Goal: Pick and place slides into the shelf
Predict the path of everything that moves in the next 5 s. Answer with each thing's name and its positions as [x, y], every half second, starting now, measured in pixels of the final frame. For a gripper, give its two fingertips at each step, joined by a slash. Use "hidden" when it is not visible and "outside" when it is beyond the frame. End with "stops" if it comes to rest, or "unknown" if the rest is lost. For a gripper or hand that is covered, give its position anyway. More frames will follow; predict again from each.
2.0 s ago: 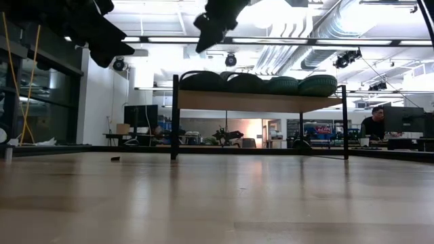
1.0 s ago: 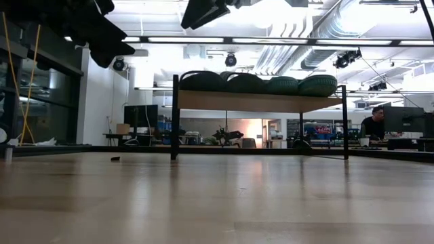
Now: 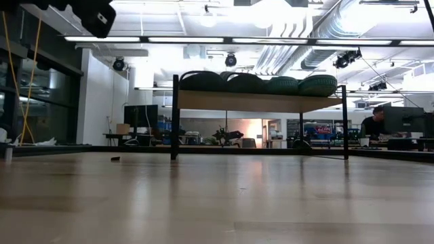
robot's left gripper: outside outside outside outside outside outside outside [117, 16]/[109, 5] [121, 27]/[117, 18] [120, 32]/[115, 24] [117, 40]/[112, 31]
robot's right gripper: outside outside outside outside outside outside outside outside outside outside outside/[347, 5]

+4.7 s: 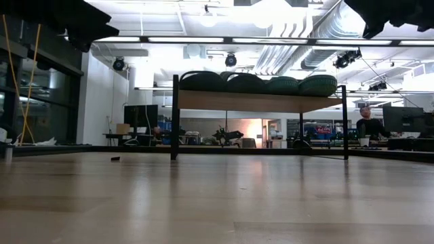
robot's left gripper: [119, 34]/[114, 25] [116, 43]/[111, 34] [114, 46]/[109, 38] [116, 61]/[109, 53] [114, 71]/[108, 65] [114, 79]/[107, 75] stops
robot's right gripper: outside [357, 2]/[348, 12] [353, 8]/[345, 18] [353, 8]/[345, 18] [353, 10]/[345, 19] [347, 50]/[340, 54] [359, 55]/[347, 59] [359, 56]/[347, 59] [358, 64]/[346, 67] stops

